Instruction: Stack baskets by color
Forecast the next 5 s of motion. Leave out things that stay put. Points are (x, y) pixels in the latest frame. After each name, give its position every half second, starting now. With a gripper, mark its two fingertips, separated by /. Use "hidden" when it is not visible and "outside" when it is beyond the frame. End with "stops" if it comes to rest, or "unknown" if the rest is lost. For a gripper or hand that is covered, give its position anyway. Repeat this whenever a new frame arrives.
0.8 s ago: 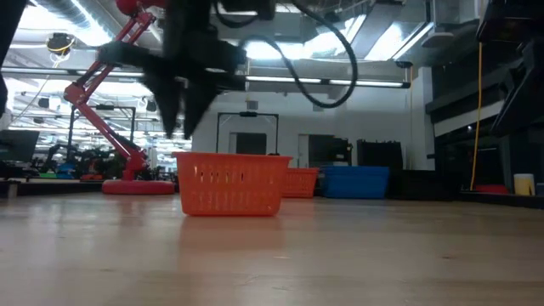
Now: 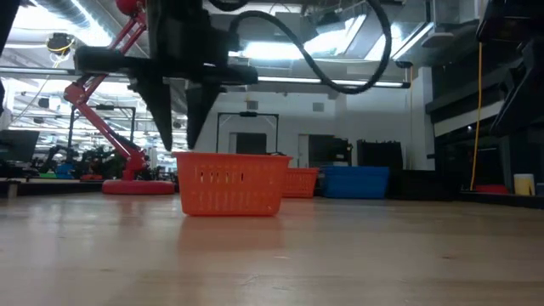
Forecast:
orange plastic basket: (231, 184) (255, 169) (293, 113) (284, 120) (277, 148) (276, 154) (276, 168) (276, 178) stops
left gripper: (169, 151)/(190, 150) (206, 168)/(216, 166) (275, 131)/(277, 129) (283, 131)/(285, 129) (278, 158)/(280, 156) (277, 163)/(280, 162) (280, 154)/(283, 153) (278, 144)/(281, 142) (258, 109)/(261, 106) (211, 73)/(215, 70) (179, 73)/(184, 70)
right gripper: (490, 133)/(498, 137) (490, 133)/(498, 137) (490, 133)/(498, 137) (490, 133)/(498, 137) (492, 134)/(499, 138) (494, 136)/(501, 140) (497, 136)/(504, 140) (508, 137)/(516, 140) (510, 133)/(518, 136) (477, 109)/(484, 115) (412, 85)/(422, 99)

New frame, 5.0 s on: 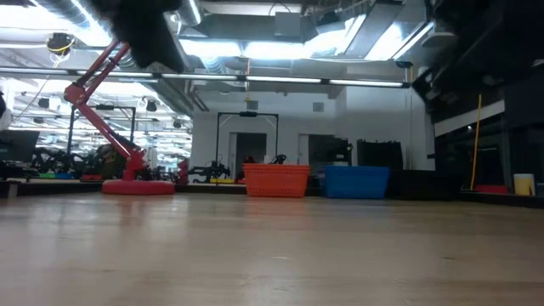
left gripper: (179, 73)/(184, 70) (169, 65)/(173, 61) (144, 82)/(148, 77) (139, 86)/(143, 82) (134, 91)/(138, 86) (130, 95)/(133, 90) stops
right gripper: (412, 85)/(422, 99) (400, 102)/(411, 117) (389, 127)/(389, 140) (399, 114)/(400, 124) (409, 101)/(411, 109) (421, 89)/(424, 96) (439, 84)/(442, 93) (451, 78)/(455, 91) stops

